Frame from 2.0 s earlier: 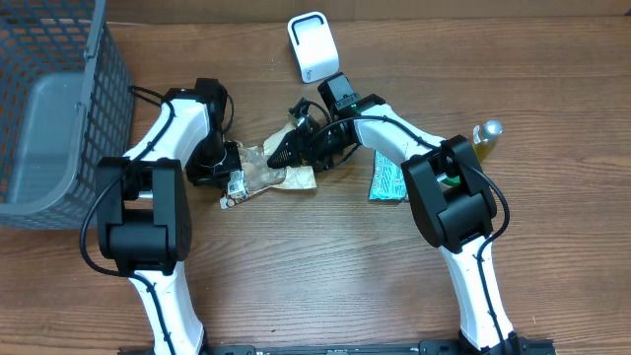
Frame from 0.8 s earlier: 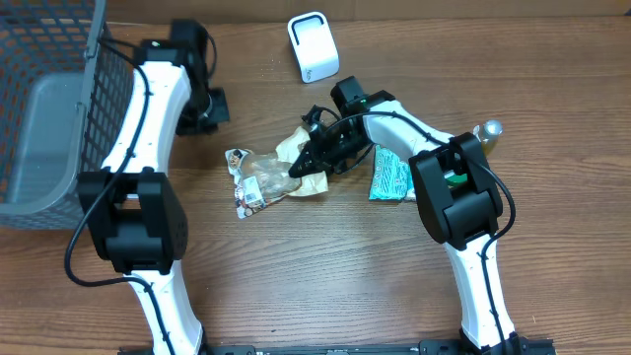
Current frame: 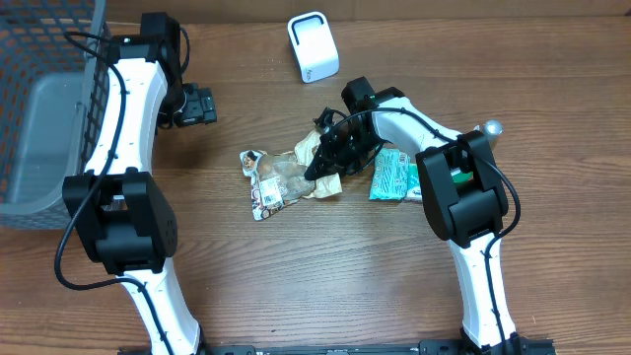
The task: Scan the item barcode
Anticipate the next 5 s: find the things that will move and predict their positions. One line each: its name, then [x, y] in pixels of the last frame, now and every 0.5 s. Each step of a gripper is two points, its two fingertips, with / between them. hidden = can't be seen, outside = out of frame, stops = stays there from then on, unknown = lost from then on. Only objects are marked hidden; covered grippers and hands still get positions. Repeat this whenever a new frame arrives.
tan and clear snack pouch: [291, 176] [291, 176] [291, 176] [291, 174] [292, 171] [305, 122] [306, 62] [295, 24] hidden [291, 8] [288, 13]
robot's right gripper: [311, 177]/[311, 177] [311, 177]/[311, 177] [311, 177]/[311, 177] [311, 177]/[311, 177] [313, 177]/[313, 177] [320, 120]/[320, 120] [323, 68]/[323, 68] [316, 11]/[316, 11] outside [309, 31]/[309, 31] [302, 36]/[302, 36]

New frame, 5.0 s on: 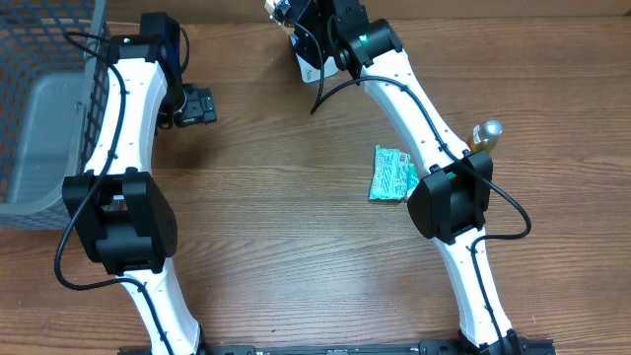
tan and clear snack pouch: [288, 13] [287, 17] [287, 22] [292, 54] [307, 114] [298, 162] [286, 199] [287, 211] [293, 217] stops
robot's right gripper: [302, 36]/[302, 36] [298, 46]/[298, 46] [297, 44]/[297, 44] [296, 67]/[296, 67] [303, 109]/[303, 109] [297, 143]/[297, 143] [275, 193]/[276, 192] [281, 186]/[301, 173] [283, 155]/[321, 134] [291, 141]/[333, 125] [290, 139]/[332, 124]

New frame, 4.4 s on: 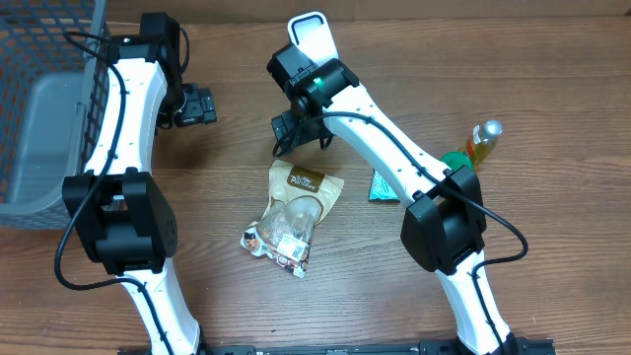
robot's right gripper: [292, 143]/[334, 126] [290, 139]/[332, 123] [290, 139]/[332, 123] [290, 139]/[332, 123] [290, 139]/[332, 123] [290, 139]/[332, 123] [335, 100]/[380, 93] [390, 52]/[443, 53] [408, 41]/[463, 45] [417, 32]/[476, 37] [429, 26]/[491, 31]

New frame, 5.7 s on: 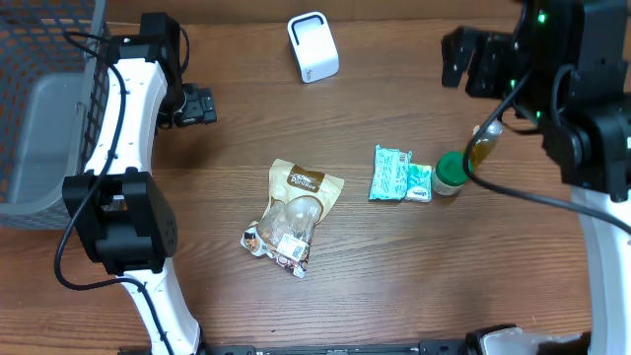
robot's right gripper: [443, 58]/[508, 62] [443, 140]/[503, 143] [440, 211]/[495, 213] [439, 235]/[492, 237] [447, 232]/[501, 233] [443, 184]/[500, 174] [440, 191]/[498, 178] [435, 204]/[488, 192] stops

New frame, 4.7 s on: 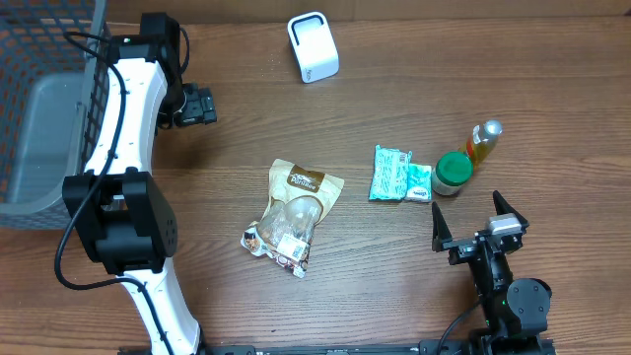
robot's left gripper: [159, 132]/[206, 122] [159, 132]/[206, 122] [158, 132]/[206, 122] [160, 131]/[207, 122] [178, 128]/[226, 122] [210, 117]/[259, 117] [155, 91]/[222, 86] [121, 109]/[197, 103] [132, 149]/[203, 144] [160, 235]/[219, 232] [174, 264]/[227, 262]

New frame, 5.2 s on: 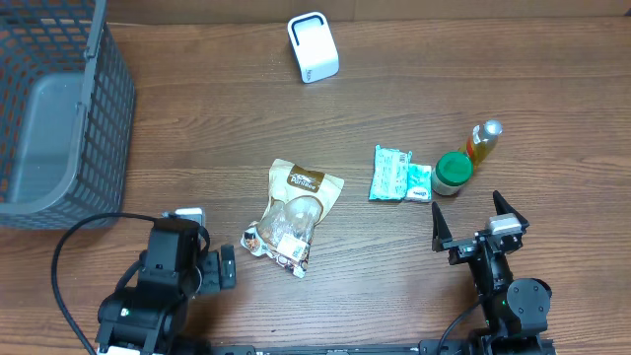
robot's left gripper: [173, 259]/[226, 255] [184, 212]/[233, 208] [193, 207]/[240, 209] [184, 208]/[234, 211] stops

